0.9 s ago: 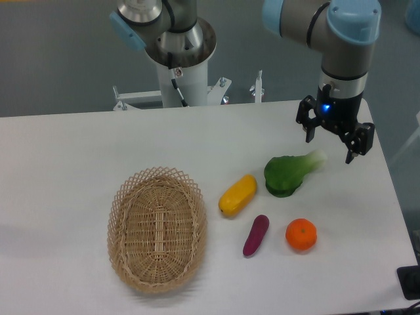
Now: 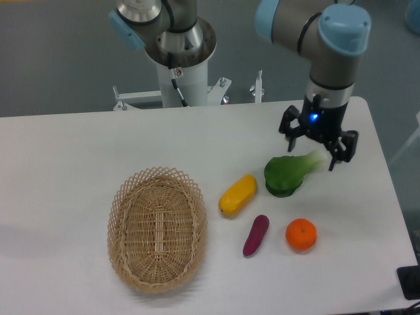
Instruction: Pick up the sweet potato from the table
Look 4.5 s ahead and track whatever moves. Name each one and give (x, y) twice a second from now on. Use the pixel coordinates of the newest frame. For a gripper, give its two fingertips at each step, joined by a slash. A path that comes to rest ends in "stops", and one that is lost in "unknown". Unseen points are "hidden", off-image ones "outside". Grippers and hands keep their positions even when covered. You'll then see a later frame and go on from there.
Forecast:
purple sweet potato: (256, 235) (256, 235) (256, 235) (256, 235) (256, 235) (258, 236) (271, 230) (289, 209) (304, 178) (311, 164)
gripper: (331, 167)/(293, 150) (279, 207)/(244, 190) (265, 231)/(233, 214) (274, 239)/(241, 224) (272, 241)/(240, 226) (264, 238)/(256, 234) (272, 238)/(263, 234) (296, 211)/(286, 206) (311, 179)/(302, 173) (319, 165)/(310, 160)

